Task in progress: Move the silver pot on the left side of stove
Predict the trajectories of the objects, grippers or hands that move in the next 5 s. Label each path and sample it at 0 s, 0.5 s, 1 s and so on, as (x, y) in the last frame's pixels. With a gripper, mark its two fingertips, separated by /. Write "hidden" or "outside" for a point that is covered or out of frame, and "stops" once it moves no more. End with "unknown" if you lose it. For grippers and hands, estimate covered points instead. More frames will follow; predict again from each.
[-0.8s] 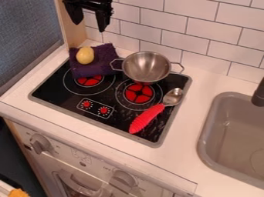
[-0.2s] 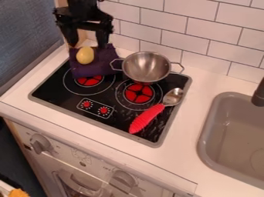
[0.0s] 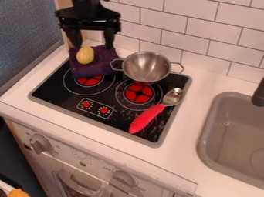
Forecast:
silver pot: (146, 67) (146, 67) (146, 67) (149, 66) (152, 65) (157, 66) (158, 70) (151, 67) (138, 48) (102, 63) (91, 78)
black robot gripper: (78, 48)/(109, 49) (107, 57)/(140, 55) (118, 75)/(149, 70) (125, 78)/(151, 73) (131, 81)/(153, 76) (136, 80)/(148, 76) (137, 82)/(144, 79) (128, 79)/(135, 75) (113, 63)/(122, 58) (74, 76)/(83, 73) (65, 91)/(74, 89)

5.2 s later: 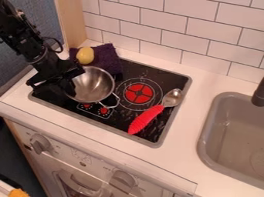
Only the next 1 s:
black robot gripper: (65, 98)/(74, 95) (59, 96)/(78, 92) (48, 85)/(75, 81)

